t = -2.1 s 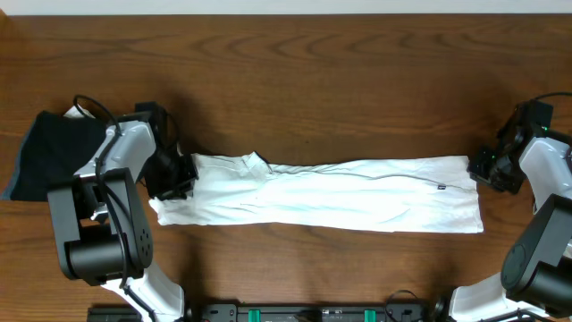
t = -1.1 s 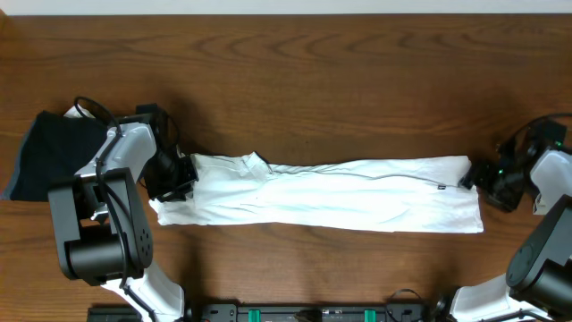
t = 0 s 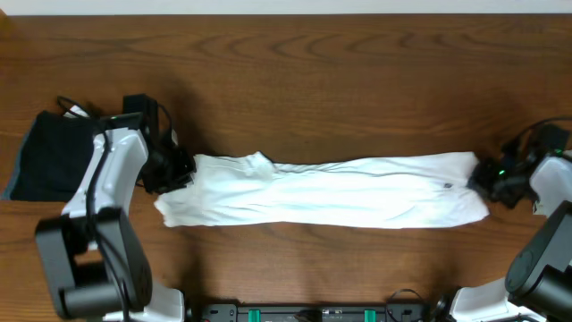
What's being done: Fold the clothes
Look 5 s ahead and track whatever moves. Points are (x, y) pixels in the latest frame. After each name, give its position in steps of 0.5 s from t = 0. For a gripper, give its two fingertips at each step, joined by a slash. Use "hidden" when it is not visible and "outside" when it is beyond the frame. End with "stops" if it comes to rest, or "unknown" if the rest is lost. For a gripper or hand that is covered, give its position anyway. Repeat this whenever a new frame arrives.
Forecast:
white garment: (322, 191) (347, 189) (341, 189) (324, 190) (318, 190) stops
robot's left gripper: (187, 182)/(192, 180) (183, 177)/(191, 173) (183, 179)/(192, 175) (183, 179)/(192, 175) (183, 179)/(192, 175) (183, 179)/(192, 175) (183, 179)/(192, 175) (183, 179)/(192, 175) (183, 179)/(192, 175) (182, 180)/(193, 175) (190, 177)/(216, 168)
robot's right gripper: (475, 185)/(475, 185) (518, 171)/(518, 171) (449, 159)/(449, 159) (393, 159)/(393, 159) (368, 159)/(376, 160) (355, 159)/(374, 160) (375, 174)/(391, 174) (380, 193)/(394, 194) (346, 190)/(358, 188) (330, 200)/(342, 195) (342, 176)/(358, 170)

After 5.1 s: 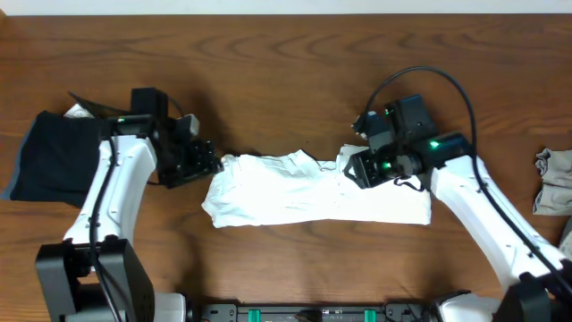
white garment: (317, 189) (317, 189) (318, 189) (319, 189) (320, 189) (320, 189) (321, 189) (310, 188) (280, 181) (278, 175) (297, 174)
robot's left gripper: (197, 175)/(223, 167) (211, 186)/(237, 179) (221, 189)/(245, 182) (224, 188)/(248, 182) (226, 182)/(246, 174) (228, 180)/(248, 173) (232, 187)/(251, 181) (239, 194)/(240, 194) (185, 164)/(186, 163) (210, 154)/(211, 154) (262, 147)/(263, 146)
robot's right gripper: (346, 172)/(363, 166) (353, 177)/(372, 171) (353, 176)/(372, 170) (354, 177)/(374, 171) (356, 179)/(375, 173) (356, 179)/(376, 173) (356, 179)/(376, 173) (358, 177)/(378, 173) (416, 169)/(438, 174) (427, 174)/(448, 181) (426, 179)/(448, 186)

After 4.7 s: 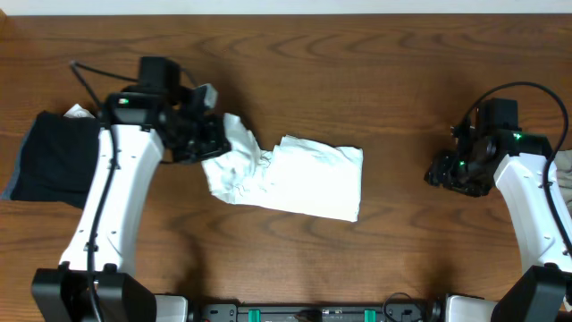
white garment: (287, 174) (303, 174) (313, 177) (318, 177) (319, 177) (319, 177) (319, 177) (319, 177) (313, 186) stops
robot's left gripper: (232, 146)/(233, 146) (282, 150)/(284, 150) (317, 154)/(318, 154) (353, 167)/(370, 169) (313, 157)/(329, 157) (271, 114)/(281, 115) (277, 123)/(287, 125) (281, 143)/(290, 145) (261, 193)/(262, 194) (257, 190)/(257, 190) (265, 169)/(266, 169)
robot's right gripper: (427, 177)/(448, 183) (426, 181)/(448, 187) (424, 182)/(446, 189) (424, 182)/(446, 188) (409, 175)/(430, 180) (358, 178)/(374, 176) (330, 181)/(347, 177) (328, 185)/(346, 182) (333, 191)/(353, 188) (344, 194)/(365, 191) (346, 194)/(360, 190)

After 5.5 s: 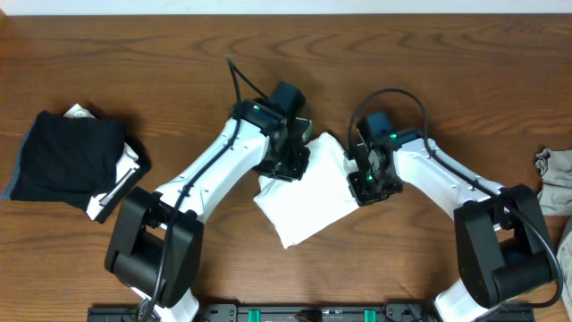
white garment: (312, 188) (329, 191) (334, 191) (335, 191) (336, 191) (336, 191) (336, 191) (336, 191) (338, 191) stops
robot's left gripper: (296, 176)/(297, 177) (304, 173)/(305, 173) (313, 185)/(314, 185) (311, 185)/(312, 185) (301, 169)/(302, 169) (294, 174)/(295, 175) (315, 191)/(316, 191) (321, 208)/(322, 208) (321, 215)/(322, 216) (321, 224)/(321, 224) (320, 224)/(321, 225)
robot's right gripper: (360, 200)/(362, 200) (374, 197)/(378, 196) (380, 191)/(386, 190) (385, 184)/(392, 183) (381, 184)/(393, 183) (362, 149)/(364, 148) (336, 154)/(337, 154) (328, 163)/(329, 163) (330, 171)/(332, 171) (331, 169)/(333, 169) (331, 161)/(335, 162)

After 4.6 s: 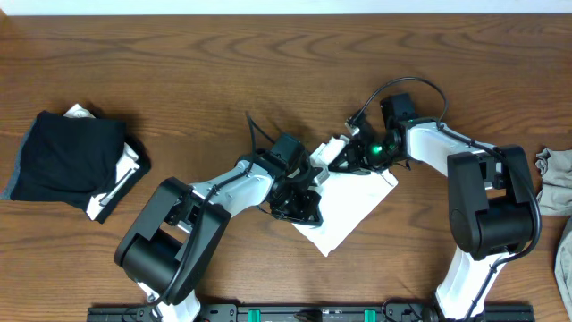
white garment: (341, 192) (341, 192) (341, 192) (335, 193) (329, 193) (328, 194) (330, 198) (330, 201) stops
robot's left gripper: (320, 224)/(321, 224) (320, 224)/(321, 225) (319, 226)/(323, 226) (308, 195)/(327, 204) (262, 148)/(282, 152) (269, 155)/(287, 157) (287, 191)/(302, 191) (289, 222)/(300, 221) (280, 202)/(304, 200) (279, 184)/(307, 184) (305, 194)/(329, 196)
robot's right gripper: (330, 167)/(333, 168) (330, 160)/(336, 160) (347, 130)/(359, 131) (375, 139)/(392, 138) (358, 187)/(371, 186) (347, 205)/(359, 204) (349, 200)/(360, 198) (352, 176)/(364, 174) (354, 182)/(367, 179) stops

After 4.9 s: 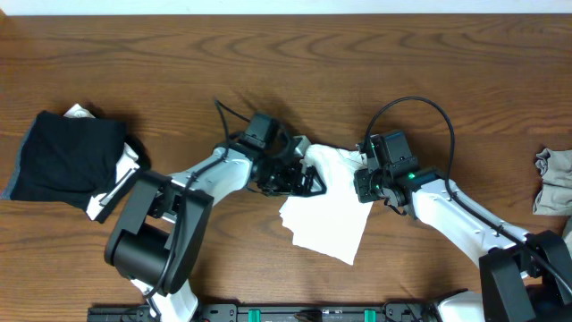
white garment: (330, 202) (333, 205) (348, 208) (278, 176) (207, 144) (137, 113) (84, 112) (79, 125) (79, 130) (80, 136) (80, 140)
robot's left gripper: (302, 190)/(326, 191) (308, 198)/(332, 200) (328, 205)/(338, 208) (315, 201)/(319, 202) (211, 156)/(215, 157) (123, 97)/(128, 98) (68, 105)/(73, 104) (58, 120)/(62, 119) (51, 131)/(60, 127) (27, 165)/(66, 132) (61, 103)/(65, 99)
robot's right gripper: (355, 183)/(368, 181) (356, 185)/(368, 182) (357, 187)/(369, 184) (360, 188)/(372, 186) (392, 180)/(408, 179) (393, 186)/(409, 185) (393, 188)/(409, 187) stops

